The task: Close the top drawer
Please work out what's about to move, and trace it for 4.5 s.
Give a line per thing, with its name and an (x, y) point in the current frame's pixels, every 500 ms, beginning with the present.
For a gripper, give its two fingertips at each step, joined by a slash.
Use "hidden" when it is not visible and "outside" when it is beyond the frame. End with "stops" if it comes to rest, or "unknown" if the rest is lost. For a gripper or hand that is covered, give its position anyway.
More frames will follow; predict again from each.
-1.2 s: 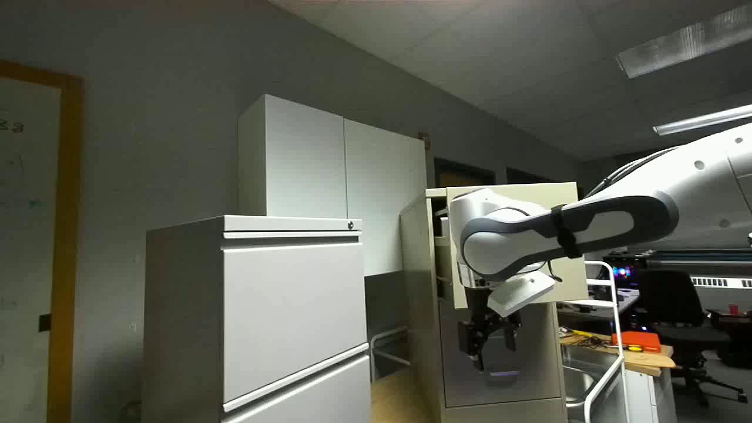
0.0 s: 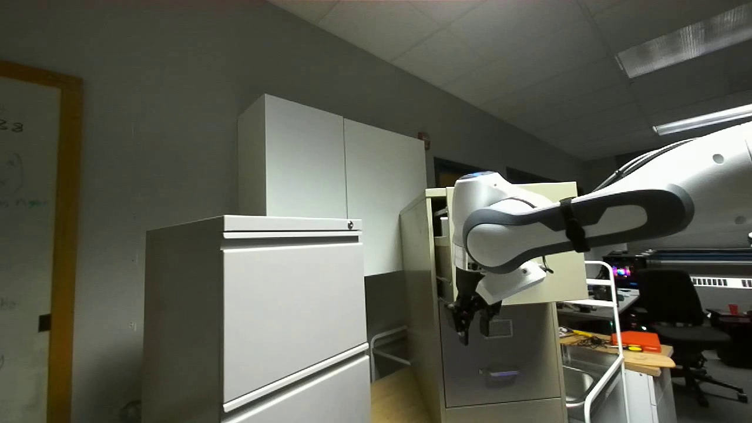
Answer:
beige filing cabinet drawer: (512, 244) (512, 244) (512, 244) (512, 244) (508, 244) (503, 244) (500, 242) stops
gripper: (484, 332)/(465, 341) (474, 297)/(472, 298) (474, 271)/(474, 271) (472, 268)/(472, 268) (467, 267)/(467, 267) (453, 263)/(453, 263) (449, 261)/(448, 261) stops

